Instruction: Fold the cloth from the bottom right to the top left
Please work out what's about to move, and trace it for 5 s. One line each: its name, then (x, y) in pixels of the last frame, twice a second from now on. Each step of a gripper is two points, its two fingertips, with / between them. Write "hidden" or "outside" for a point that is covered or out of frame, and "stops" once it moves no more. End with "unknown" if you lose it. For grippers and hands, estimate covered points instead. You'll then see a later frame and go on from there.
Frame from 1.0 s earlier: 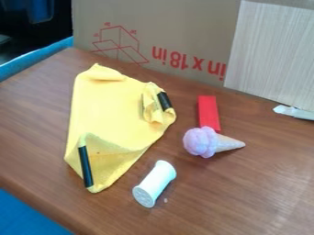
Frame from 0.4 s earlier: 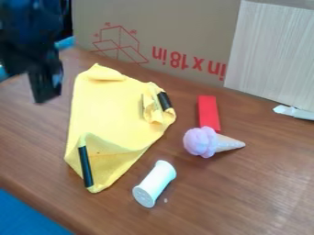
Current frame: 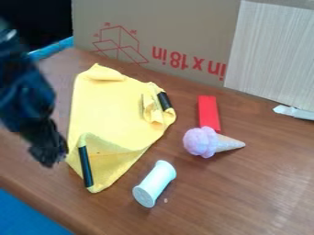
yellow cloth with black tabs: (114, 124) (114, 124) (114, 124) (114, 124) (114, 124) (114, 124) (111, 128) (108, 132) (103, 116) (97, 105) (94, 97)
black robot gripper: (41, 159)/(57, 150) (51, 178)/(68, 163) (63, 182)/(81, 165) (75, 182)/(91, 166) (75, 176)/(94, 169) (78, 175)/(90, 173) (72, 176)/(80, 174) (63, 159)/(71, 157) (57, 93)/(65, 91) (57, 71)/(65, 68) (61, 59)/(68, 56)

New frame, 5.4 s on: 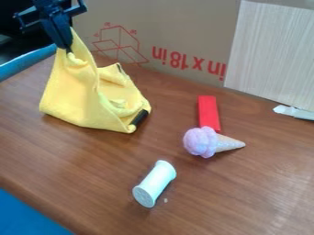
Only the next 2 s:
yellow cloth with black tabs: (91, 92) (96, 87) (100, 84) (103, 89) (104, 95)
black robot gripper: (65, 50)/(71, 47) (80, 45)/(86, 43) (94, 43)/(100, 41) (93, 43)/(111, 40) (88, 43)/(118, 37)

